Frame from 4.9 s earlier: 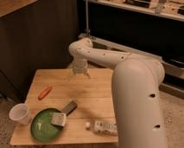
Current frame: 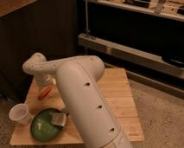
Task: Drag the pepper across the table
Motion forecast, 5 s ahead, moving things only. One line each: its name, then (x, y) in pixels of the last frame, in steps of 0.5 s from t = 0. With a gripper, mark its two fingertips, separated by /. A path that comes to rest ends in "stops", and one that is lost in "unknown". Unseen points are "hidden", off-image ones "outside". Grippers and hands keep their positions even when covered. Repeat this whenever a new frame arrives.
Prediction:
robot's right gripper: (58, 89)/(39, 95) (56, 90)/(38, 96) (56, 91)/(38, 97) (52, 89)/(34, 96) (45, 88)/(25, 95) (45, 87)/(26, 93) (47, 88)/(27, 90) (48, 89)/(29, 89) (51, 89)/(32, 89) (53, 91)/(34, 90) (53, 92)/(35, 91)

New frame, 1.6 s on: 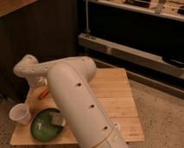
robot's right gripper: (49, 89)/(31, 96) (45, 88)/(25, 95) (45, 88)/(26, 93) (47, 88)/(27, 90) (49, 89)/(29, 89) (52, 89)/(33, 89) (53, 91)/(34, 90) (53, 92)/(35, 92) stops

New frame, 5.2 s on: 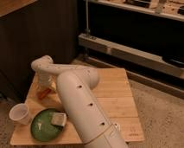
red pepper: (45, 93) (45, 93) (46, 93) (46, 93) (46, 93) (47, 93) (47, 93) (48, 93) (48, 92) (50, 91) (52, 90)
robot's right gripper: (54, 93)/(36, 93) (50, 93)/(40, 93) (49, 93)/(40, 93) (49, 93)/(40, 93) (49, 93)/(40, 93) (49, 93)/(41, 93) (50, 93)/(41, 93) (51, 92)/(42, 92) (49, 92)/(45, 92) (50, 90)/(49, 90) (51, 89)/(50, 89)

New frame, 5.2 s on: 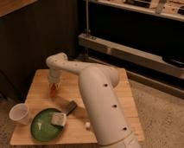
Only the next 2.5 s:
red pepper: (53, 90) (57, 91) (60, 91) (63, 91) (66, 91) (70, 91)
robot's right gripper: (52, 89)/(51, 89) (56, 90)/(55, 90) (58, 89)/(57, 89) (61, 89)/(60, 89) (65, 89)/(64, 89) (68, 88)/(67, 88)

